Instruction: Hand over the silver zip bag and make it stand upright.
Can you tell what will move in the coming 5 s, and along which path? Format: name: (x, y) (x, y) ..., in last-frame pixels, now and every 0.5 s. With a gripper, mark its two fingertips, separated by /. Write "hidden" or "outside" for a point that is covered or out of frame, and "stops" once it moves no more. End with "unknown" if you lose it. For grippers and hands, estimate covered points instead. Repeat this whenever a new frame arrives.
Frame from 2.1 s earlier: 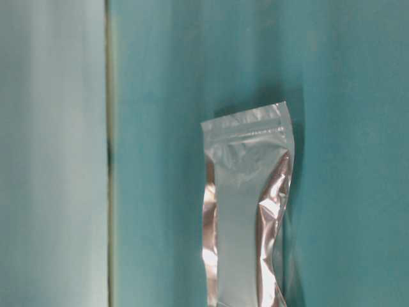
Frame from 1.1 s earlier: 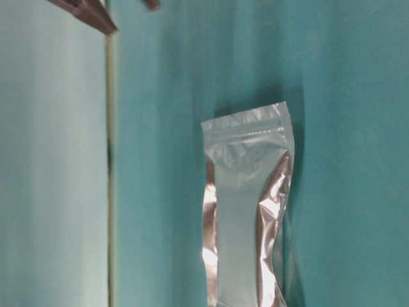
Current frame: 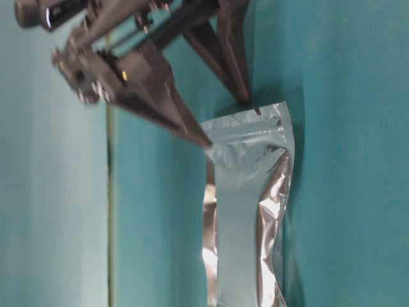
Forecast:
silver zip bag: (245, 217) (245, 219) (245, 221) (188, 170) (130, 118) (108, 115) (116, 137) (122, 143) (123, 144) stops
left gripper: (208, 145)/(245, 102) (229, 154)/(244, 129) (250, 164)/(243, 157) (169, 135)/(163, 131) (86, 106)/(83, 105) (52, 115)/(50, 115) (66, 139)/(63, 138) (76, 144)/(74, 144) (77, 145)/(74, 145) (77, 146)/(75, 146) (82, 149)/(79, 148)

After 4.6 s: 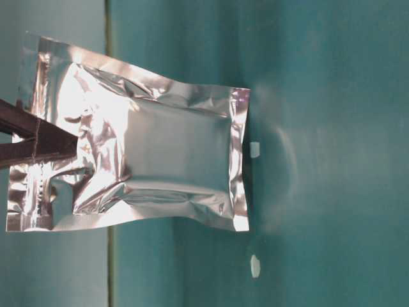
silver zip bag: (124, 145) (126, 145) (129, 143) (132, 142) (132, 144) (133, 143) (133, 142) (132, 139) (130, 136) stops
left gripper: (77, 146)/(75, 146) (83, 149)/(80, 148) (89, 147)/(86, 146) (93, 147)/(90, 145) (93, 149)/(90, 147) (96, 148)/(93, 146) (89, 138)/(85, 138) (69, 113)/(60, 120) (49, 88)/(36, 101) (28, 69)/(13, 86) outside
right gripper: outside outside (192, 216)/(167, 214) (215, 164)/(189, 169) (218, 144)/(202, 148) (213, 144)/(209, 146) (214, 143)/(209, 145) (215, 141)/(210, 144) stops

